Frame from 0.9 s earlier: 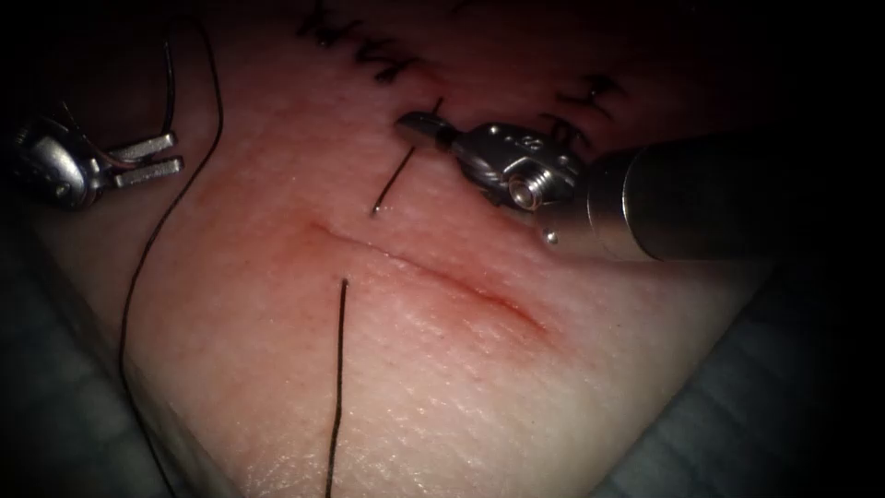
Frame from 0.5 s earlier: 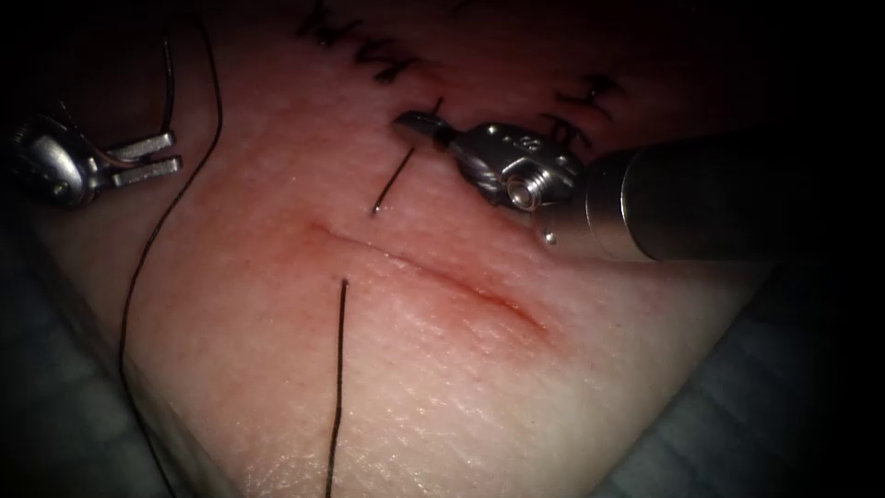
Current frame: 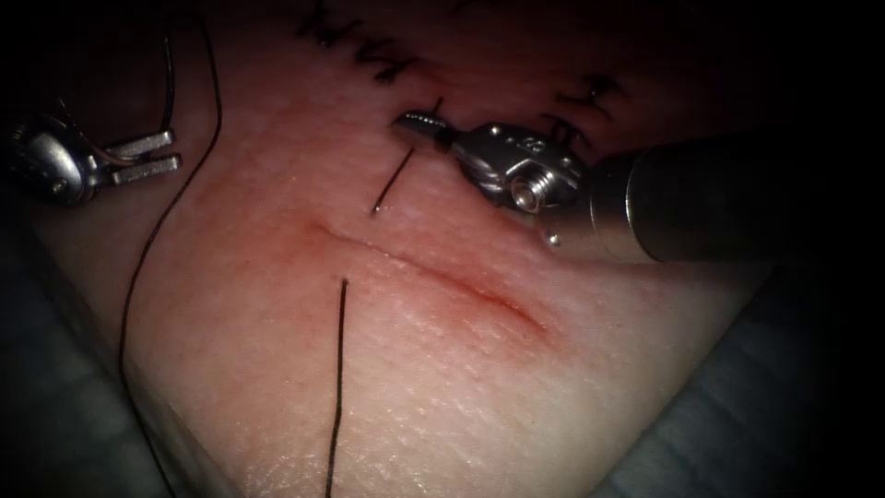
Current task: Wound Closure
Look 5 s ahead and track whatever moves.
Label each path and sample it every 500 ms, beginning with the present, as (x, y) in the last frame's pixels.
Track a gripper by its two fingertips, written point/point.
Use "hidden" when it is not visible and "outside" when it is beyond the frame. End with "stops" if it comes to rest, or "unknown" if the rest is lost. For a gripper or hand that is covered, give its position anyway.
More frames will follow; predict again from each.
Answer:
right gripper: (391, 126)/(398, 118) (402, 128)/(405, 121) (406, 129)/(407, 123) (394, 126)/(395, 121) (389, 124)/(391, 120) (397, 122)/(400, 116) (387, 114)/(393, 106) (373, 100)/(379, 93) (358, 113)/(388, 74) (410, 125)/(446, 75) (453, 148)/(487, 90)

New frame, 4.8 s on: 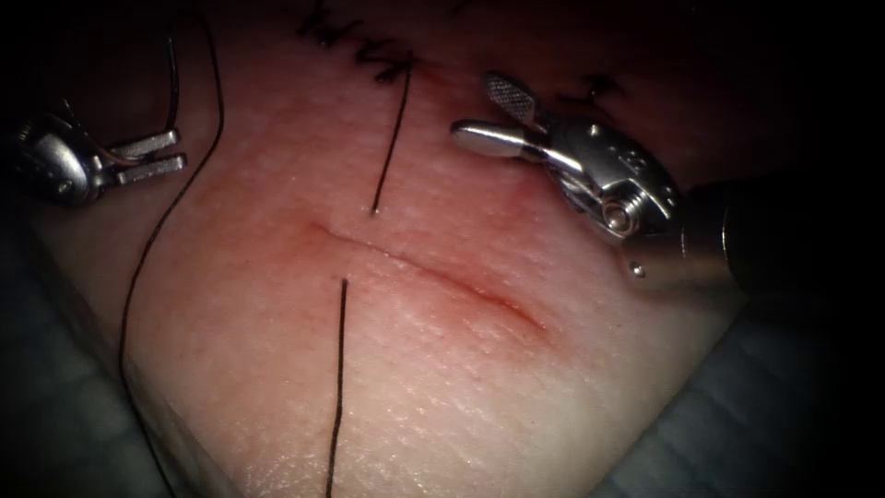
curved suture needle: (130, 123) (147, 116) (193, 105) (242, 106) (258, 114) (259, 125) (264, 140) (268, 152) stops
left gripper: (177, 136)/(184, 162) (195, 129)/(202, 157) (234, 120)/(238, 146) (267, 127)/(266, 150) (264, 128)/(257, 146) (257, 111)/(239, 149) (262, 92)/(226, 166) (266, 83)/(219, 185) (269, 119)/(236, 208) (280, 176)/(250, 263) (308, 264)/(269, 354)
right gripper: (451, 131)/(487, 77) (455, 172)/(488, 110) (419, 192)/(449, 124) (392, 203)/(422, 133) (386, 206)/(415, 136) (387, 210)/(415, 141) (389, 217)/(416, 147) (395, 221)/(421, 151) (421, 210)/(445, 143) (438, 203)/(460, 138) (437, 205)/(459, 139)

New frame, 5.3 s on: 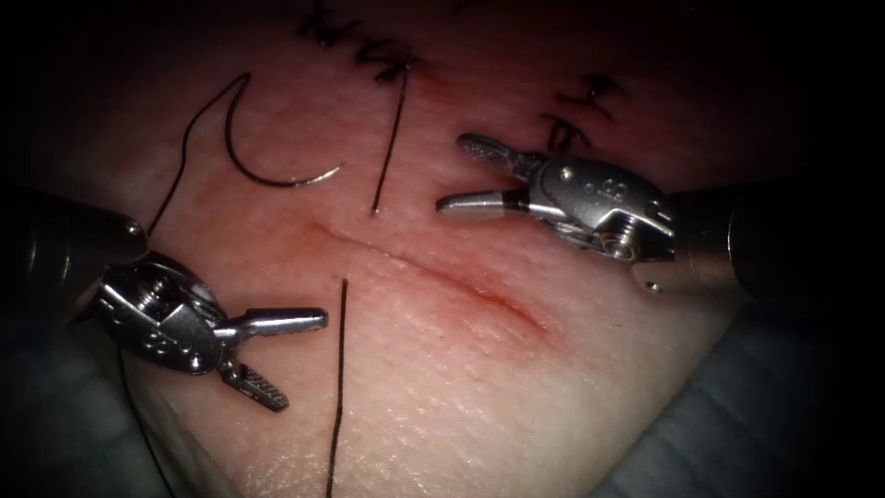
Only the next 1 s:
left gripper: (326, 318)/(285, 405) (342, 391)/(299, 466) (383, 441)/(340, 496)

